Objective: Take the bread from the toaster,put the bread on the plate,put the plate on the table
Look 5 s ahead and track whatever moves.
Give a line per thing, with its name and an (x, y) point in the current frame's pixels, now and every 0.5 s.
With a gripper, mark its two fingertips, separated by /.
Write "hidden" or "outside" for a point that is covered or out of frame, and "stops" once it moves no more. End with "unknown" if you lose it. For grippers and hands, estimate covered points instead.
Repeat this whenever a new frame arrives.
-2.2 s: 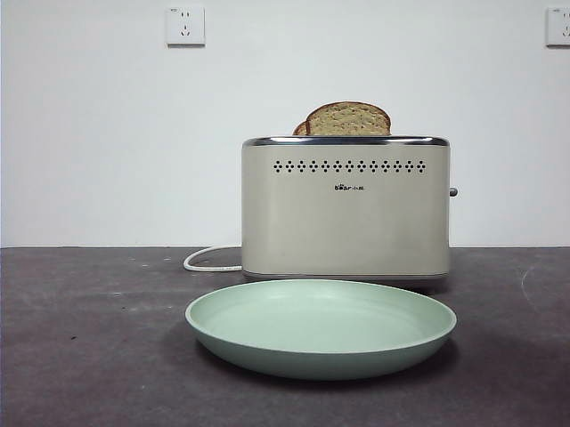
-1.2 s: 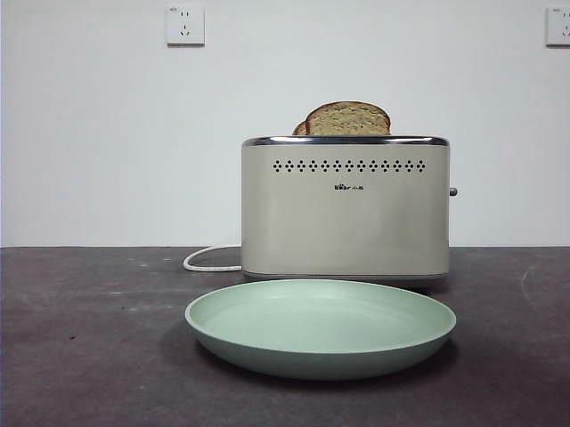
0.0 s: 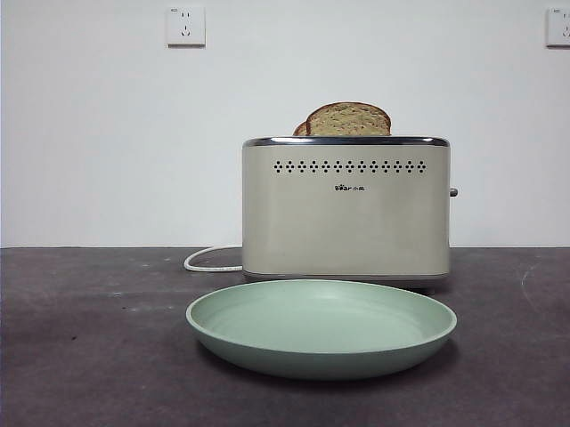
slice of bread: (348, 148) (348, 148) (348, 148) (348, 148) (348, 148) (348, 148) (348, 148) (349, 147) (353, 139) (349, 70) hidden
left gripper: outside outside outside outside (236, 9)/(278, 0) (261, 50)/(304, 43) (298, 110)/(342, 107) (312, 126)/(345, 127) (329, 115)/(335, 117) outside outside

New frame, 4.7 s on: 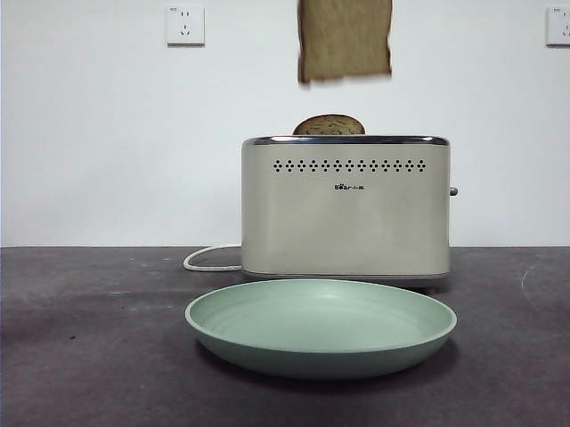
slice of bread: (345, 31) hidden hidden (261, 5) (240, 60) (249, 49) (244, 78) (231, 140) (233, 161) (250, 186) (281, 273)
light green plate: (321, 328) (321, 328) (321, 328) (321, 328) (320, 324) (307, 276) (254, 179) (218, 168) (217, 172) (239, 190) (280, 275)
right gripper: outside outside (458, 100)/(532, 176) (410, 198)/(489, 257) (395, 271)/(457, 314) (400, 262)/(422, 274) (372, 188)/(381, 192) (353, 163)/(362, 167) (353, 166)/(362, 170) (364, 184)/(372, 188) (387, 256)/(396, 257)

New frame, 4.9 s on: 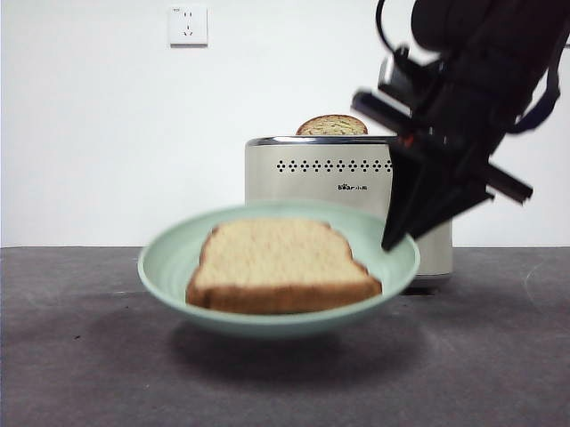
slice of bread: (281, 267) (288, 313) (288, 316) stops
light green plate: (279, 269) (292, 317) (291, 321) stops
right gripper: (386, 249)/(395, 250) (394, 306)/(405, 306) (367, 281)/(431, 307) (444, 52)/(510, 91) outside outside outside outside outside outside outside

